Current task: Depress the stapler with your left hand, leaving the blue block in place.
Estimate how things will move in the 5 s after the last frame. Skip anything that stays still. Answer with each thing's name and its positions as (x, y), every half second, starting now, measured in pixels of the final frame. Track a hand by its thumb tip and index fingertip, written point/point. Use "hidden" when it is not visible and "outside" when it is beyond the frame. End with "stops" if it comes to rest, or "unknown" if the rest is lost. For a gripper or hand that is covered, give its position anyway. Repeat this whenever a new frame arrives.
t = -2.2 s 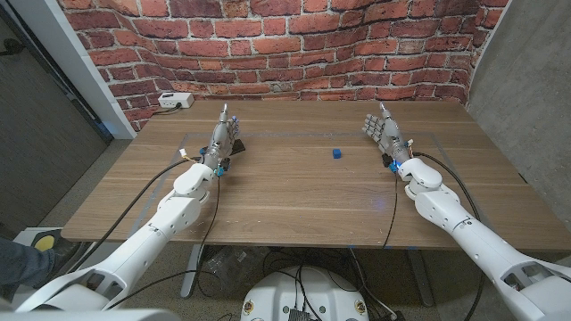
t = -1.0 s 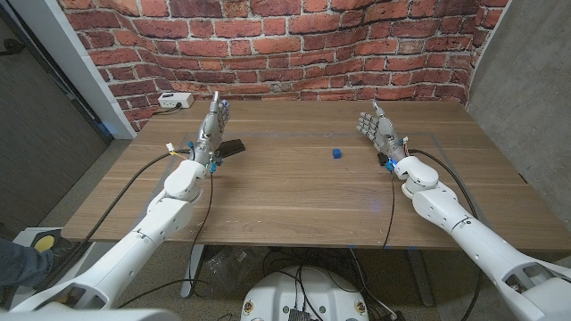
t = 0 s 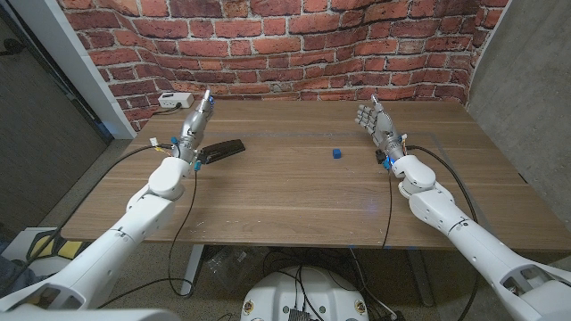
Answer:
left robot hand: (208, 90)/(211, 98) (206, 90)/(206, 99) (200, 91)/(195, 97) (204, 101)/(194, 101) (208, 111)/(193, 104) (213, 120)/(195, 108) (220, 127)/(200, 112) (225, 134)/(206, 119) (230, 142)/(211, 127) (233, 149)/(216, 135) (233, 154)/(216, 141)

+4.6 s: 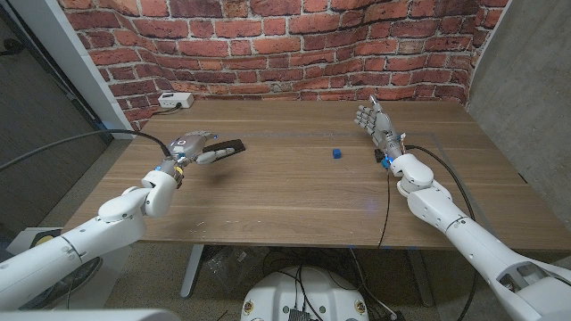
left robot hand: (234, 150)/(217, 136) (233, 155)/(216, 142) (233, 159)/(216, 146) stops

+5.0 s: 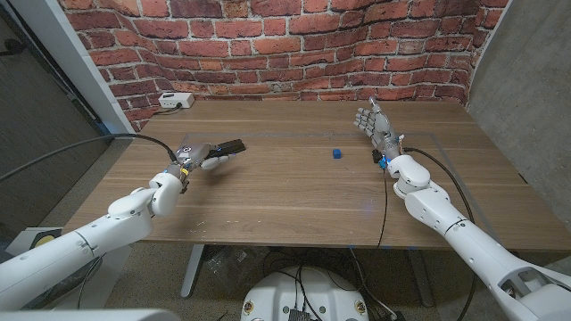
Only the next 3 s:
left robot hand: (234, 156)/(218, 147) (233, 153)/(217, 145) (233, 149)/(218, 143) (233, 142)/(218, 136) (234, 126)/(220, 122) (232, 108)/(222, 107) (229, 94)/(221, 97)

